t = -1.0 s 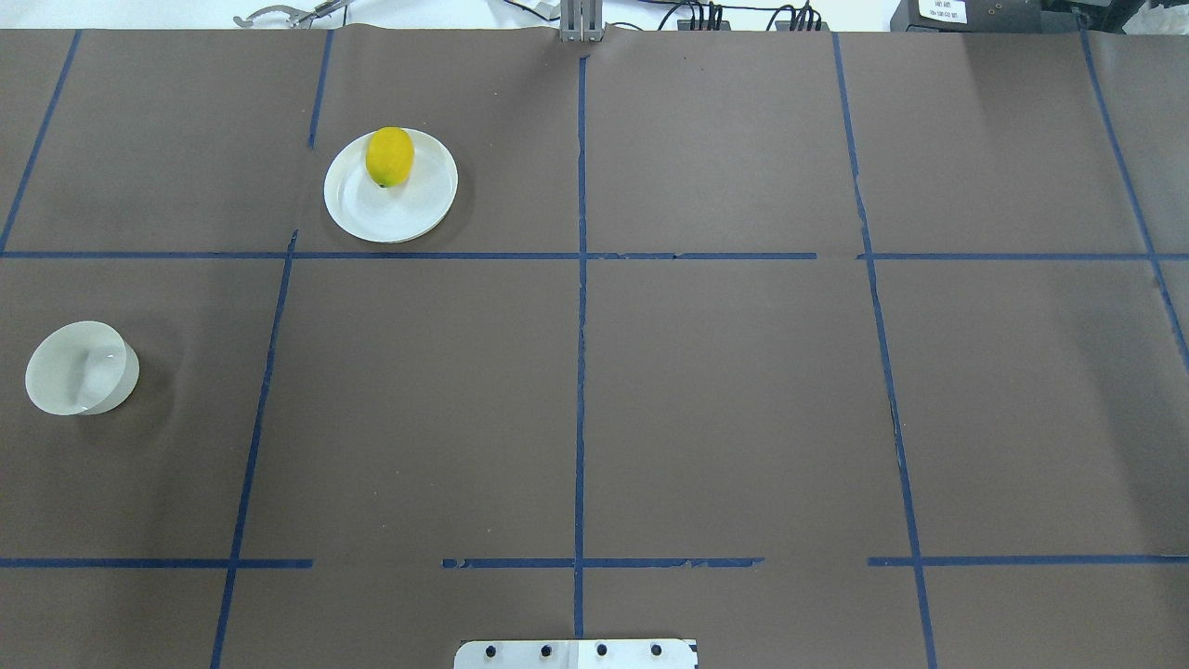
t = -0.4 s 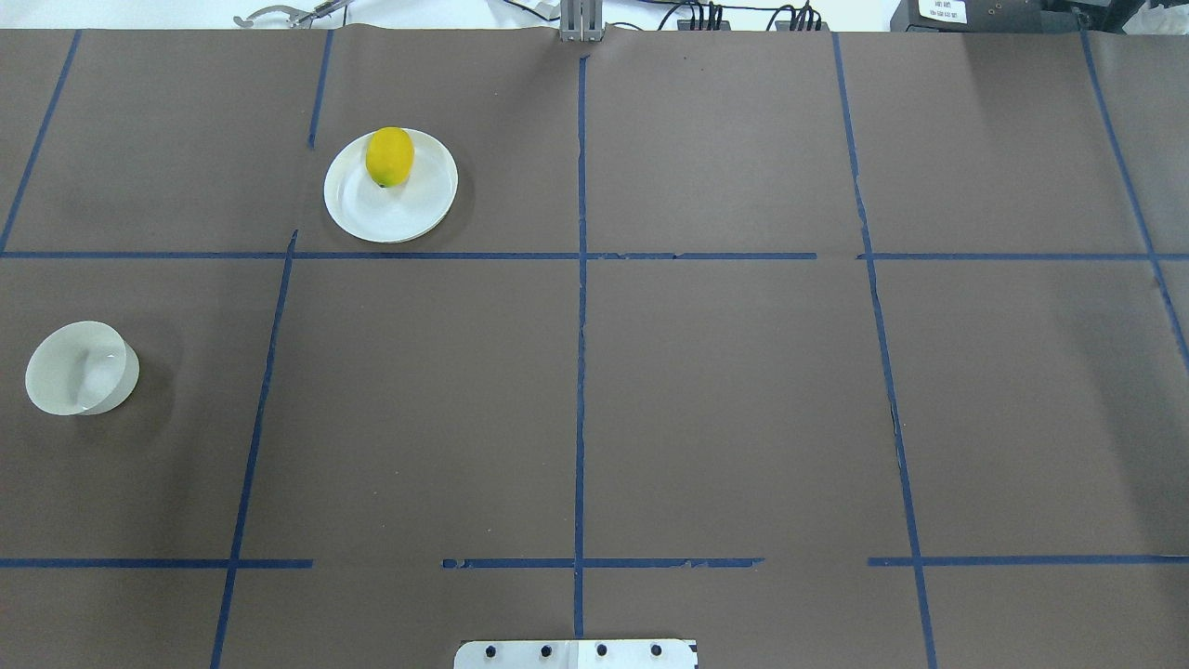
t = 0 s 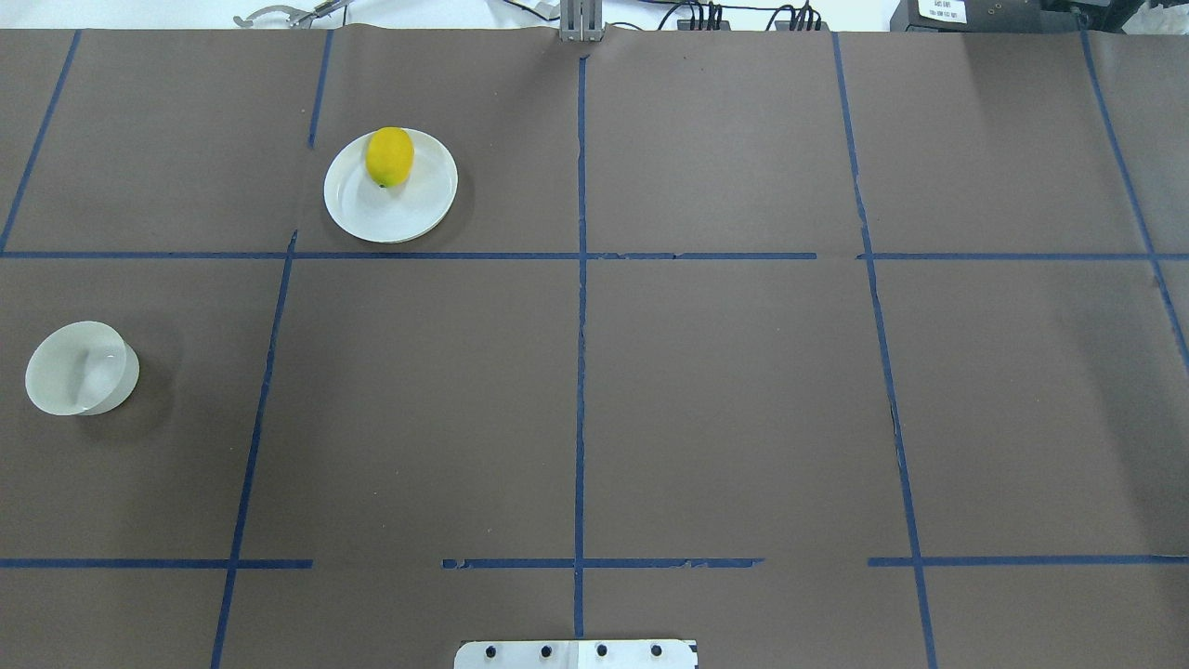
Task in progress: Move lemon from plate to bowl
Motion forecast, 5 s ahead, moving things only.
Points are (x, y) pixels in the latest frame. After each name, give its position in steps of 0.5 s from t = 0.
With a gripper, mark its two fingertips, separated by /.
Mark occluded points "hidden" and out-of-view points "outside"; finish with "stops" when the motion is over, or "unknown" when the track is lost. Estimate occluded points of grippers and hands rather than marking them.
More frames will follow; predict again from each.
yellow lemon: (388, 156) (388, 156) (388, 156) (388, 156) (388, 153) (386, 147) (349, 153) (270, 175) (191, 224) (81, 306) (30, 352)
black robot gripper: outside (236, 169)/(162, 152) (356, 138)/(282, 128) (407, 132)/(337, 127) (416, 141)/(349, 134) (415, 149)/(353, 140) (381, 163)/(319, 152) (306, 183)/(237, 170) (231, 230)/(158, 219) (126, 310)/(52, 303) (78, 360)/(3, 352)

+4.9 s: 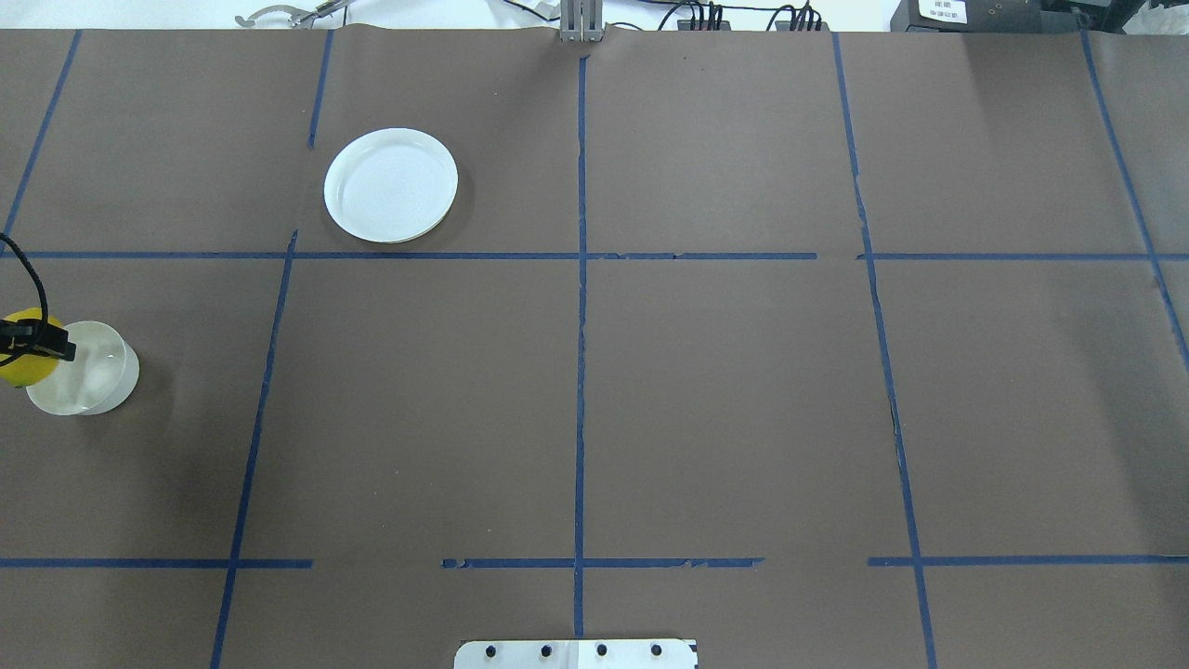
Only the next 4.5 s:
yellow lemon: (22, 347) (49, 364) (74, 372) (85, 374) stops
black robot gripper: (72, 355)/(0, 347) (91, 370)/(13, 361) (102, 371)/(36, 365) (109, 366)/(34, 361) outside outside outside outside outside outside

